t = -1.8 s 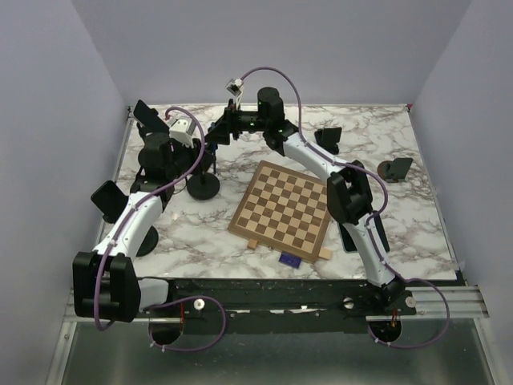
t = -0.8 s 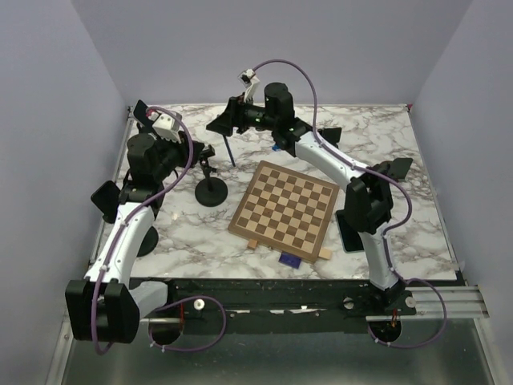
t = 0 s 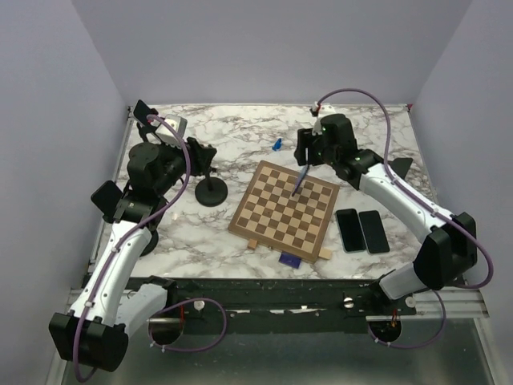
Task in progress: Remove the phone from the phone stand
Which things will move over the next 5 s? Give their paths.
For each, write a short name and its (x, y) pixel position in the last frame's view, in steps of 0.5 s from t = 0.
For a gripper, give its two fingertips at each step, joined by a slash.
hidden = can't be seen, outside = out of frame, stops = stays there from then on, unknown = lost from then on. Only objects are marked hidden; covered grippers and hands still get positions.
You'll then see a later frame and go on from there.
blue phone: (302, 176) (357, 204) (362, 206) (362, 206) (362, 206) (361, 203) (361, 197) stops
black round-base phone stand: (210, 178) (210, 178) (210, 178) (210, 178) (210, 178) (210, 178) (210, 178) (210, 178) (210, 178) (210, 178) (218, 163)
robot's left gripper: (204, 145)/(215, 148) (209, 148)/(222, 152) (210, 149)/(223, 154) (211, 149)/(224, 154) (212, 150)/(225, 154) (214, 150)/(226, 155) (214, 151)/(227, 156) (207, 149)/(228, 156) (192, 153)/(212, 152) (200, 160)/(212, 160) (204, 158)/(211, 158)
robot's right gripper: (295, 153)/(312, 150) (327, 154)/(339, 155) (362, 175)/(381, 195) (373, 201)/(380, 218) (368, 206)/(371, 218) (367, 206)/(369, 213) (366, 199)/(368, 205) (358, 173)/(371, 188) (286, 190)/(305, 189) (273, 212)/(291, 208) (281, 213)/(299, 205)

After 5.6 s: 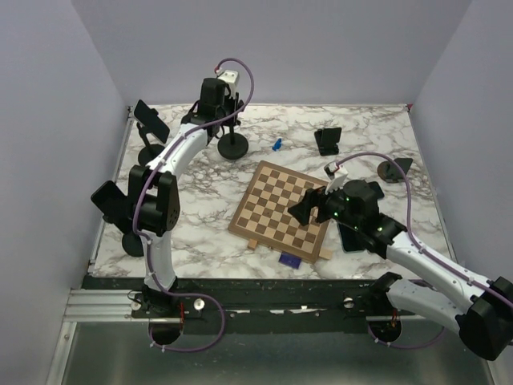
black phone: (111, 201) (111, 201) (111, 201) hidden hidden hidden hidden hidden hidden (173, 200) (190, 195)
black round-base phone stand: (132, 229) (132, 229) (132, 229) (132, 229) (132, 229) (132, 229) (132, 229) (133, 228) (146, 225) (180, 217) (194, 212)
robot's left gripper: (227, 113)/(235, 114) (215, 113)/(237, 116) (182, 149)/(209, 149) (122, 194)/(154, 183) (96, 214)/(126, 195) (93, 207)/(120, 187) (93, 208)/(118, 188) (96, 208)/(116, 191) (110, 202)/(134, 189) (151, 190)/(176, 183) (171, 184)/(195, 178)
robot's right gripper: (289, 208)/(308, 200) (287, 210)/(306, 203) (278, 205)/(298, 201) (247, 211)/(264, 205) (249, 213)/(266, 205) (250, 213)/(267, 205) (250, 213)/(267, 205) (253, 210)/(270, 201) (258, 201)/(277, 194) (254, 206)/(273, 199) (250, 207)/(268, 201)

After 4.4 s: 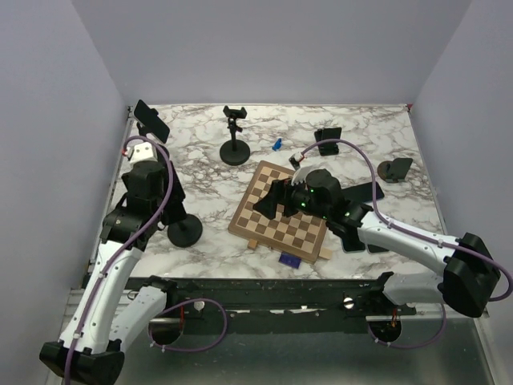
black phone: (171, 201) (187, 195) (194, 193) (194, 190) (194, 189) hidden hidden hidden (210, 184) (218, 179) (219, 181)
black round-base phone stand: (178, 217) (192, 213) (198, 211) (199, 211) (200, 211) (200, 211) (200, 211) (200, 211) (205, 210) stops
robot's left gripper: (150, 190)/(175, 183) (171, 184)/(195, 178) (178, 182)/(201, 176) (153, 181)/(183, 173) (112, 196)/(140, 180) (109, 200)/(136, 183) (107, 201)/(134, 184) (107, 201)/(134, 184) (127, 191)/(157, 179) (169, 181)/(193, 180) (191, 180)/(213, 182)
robot's right gripper: (254, 205)/(273, 199) (250, 207)/(268, 201) (236, 211)/(254, 204) (217, 200)/(240, 194) (181, 187)/(211, 182) (173, 185)/(205, 178) (177, 187)/(205, 179) (179, 185)/(203, 177) (190, 180)/(212, 171) (203, 171)/(221, 164) (203, 174)/(219, 168)

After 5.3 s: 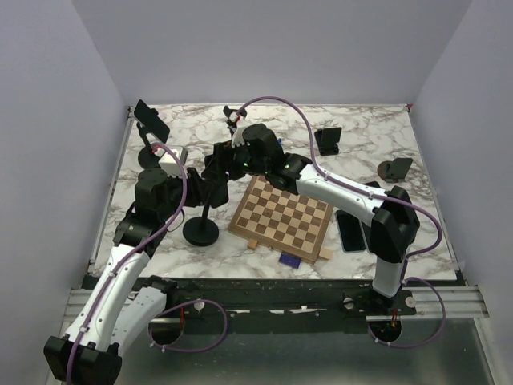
black phone: (217, 183) (214, 185) (210, 190) (209, 195) (213, 198) (231, 194) (257, 187) (270, 194) (247, 218) (218, 234) (212, 244)
black round-base phone stand: (204, 213) (204, 213) (204, 216) (204, 220) (200, 222) (195, 213) (208, 186) (220, 169) (225, 175) stops
robot's left gripper: (202, 182)/(212, 183) (205, 184)/(210, 185) (196, 196)/(202, 196) (198, 201)/(203, 201) (194, 204)/(199, 205) (187, 195)/(192, 195) (208, 153)/(213, 153) (215, 145)/(218, 146) (203, 144)/(222, 146) (141, 143)/(170, 135) (138, 149)/(166, 138)
robot's right gripper: (202, 175)/(219, 169) (200, 175)/(218, 168) (193, 183)/(211, 172) (198, 190)/(207, 178) (199, 194)/(204, 183) (220, 179)/(227, 169) (258, 177)/(275, 170) (259, 182)/(277, 175) (232, 211)/(249, 203) (201, 225)/(221, 221) (199, 235)/(219, 235)

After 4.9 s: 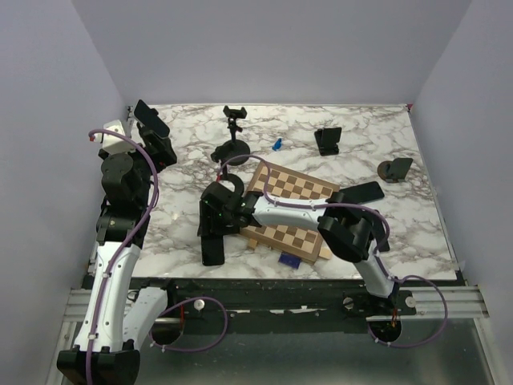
black phone with silver edge: (151, 121) (151, 121) (151, 121) (151, 121) (151, 121) (151, 121) (152, 121) (155, 125) (171, 145) (186, 159) (186, 164)
black round-base phone stand: (151, 145) (151, 145) (151, 145) (151, 145) (151, 145) (151, 145) (151, 145) (153, 149) (167, 167) (180, 177) (181, 180)
robot's left gripper: (137, 148)/(166, 138) (139, 148)/(167, 138) (140, 149)/(169, 139) (142, 149)/(171, 140) (138, 150)/(160, 140) (124, 133)/(140, 122) (130, 108)/(141, 102) (139, 110)/(140, 110) (152, 132)/(152, 132) (172, 148)/(172, 148) (172, 154)/(177, 154)
robot's right gripper: (199, 234)/(219, 234) (200, 235)/(220, 236) (198, 235)/(220, 236) (195, 231)/(218, 228) (217, 219)/(237, 210) (242, 206)/(261, 198) (244, 203)/(263, 194) (240, 207)/(258, 198) (239, 208)/(256, 200) (235, 208)/(254, 198) (220, 195)/(240, 183)

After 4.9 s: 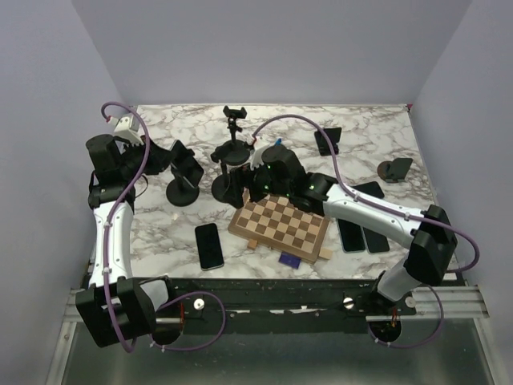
black phone with silver edge: (187, 164) (183, 164) (184, 164) (184, 164) (184, 164) (187, 162) (195, 156) stops
robot's left gripper: (173, 153)/(175, 152) (143, 157)/(165, 152) (122, 167)/(142, 154) (125, 167)/(144, 154) (127, 166)/(145, 154) (131, 167)/(148, 155) (151, 173)/(165, 166) (177, 158)/(192, 155) (186, 156)/(195, 155) stops
robot's right gripper: (223, 198)/(243, 186) (190, 167)/(211, 154) (171, 160)/(189, 143) (166, 164)/(182, 145) (164, 165)/(177, 147) (164, 159)/(180, 144) (179, 146)/(196, 138) stops

